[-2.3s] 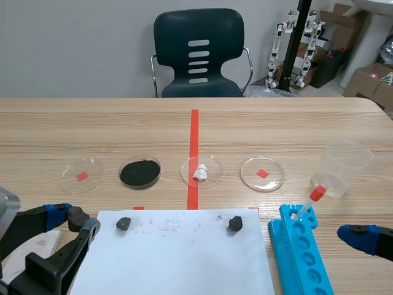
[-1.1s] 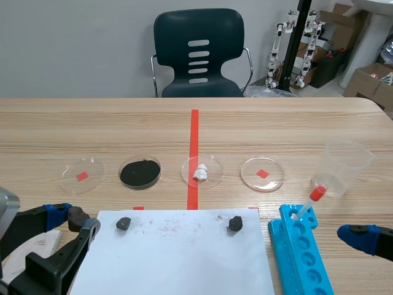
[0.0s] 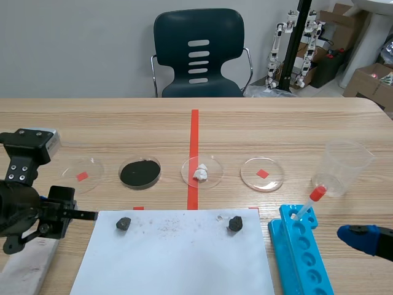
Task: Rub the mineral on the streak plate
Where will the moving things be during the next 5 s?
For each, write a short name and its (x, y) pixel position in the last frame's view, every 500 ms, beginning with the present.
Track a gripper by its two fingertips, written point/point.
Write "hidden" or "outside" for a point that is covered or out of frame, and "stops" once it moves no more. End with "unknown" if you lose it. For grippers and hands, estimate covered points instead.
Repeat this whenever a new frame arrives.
robot's left gripper: (55, 209)/(69, 210) (27, 236)/(41, 235) (24, 237)/(38, 236) (28, 236)/(42, 235) (50, 238)/(62, 235) (28, 238)/(42, 237) (50, 237)/(62, 235) (33, 239)/(46, 238) (13, 238)/(28, 238) (51, 235)/(63, 233) (44, 239)/(57, 238)

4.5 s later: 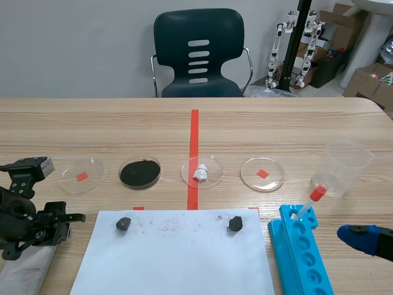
robot's left gripper: (51, 235)/(63, 233) (44, 239)/(57, 238) (27, 234)/(40, 233) (24, 235)/(38, 234) (34, 234)/(46, 232) (44, 232)/(56, 231) (53, 233)/(64, 232) outside/(3, 242) (3, 204)/(18, 205) (23, 183)/(38, 186) (33, 224)/(48, 230)

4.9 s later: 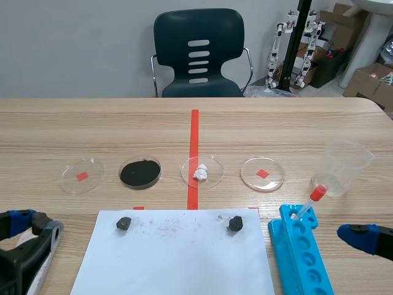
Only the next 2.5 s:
dark gray mineral: (42, 224) (40, 227) (39, 230) stops
robot's left gripper: (35, 216)/(50, 222) (30, 227)/(46, 234) stops

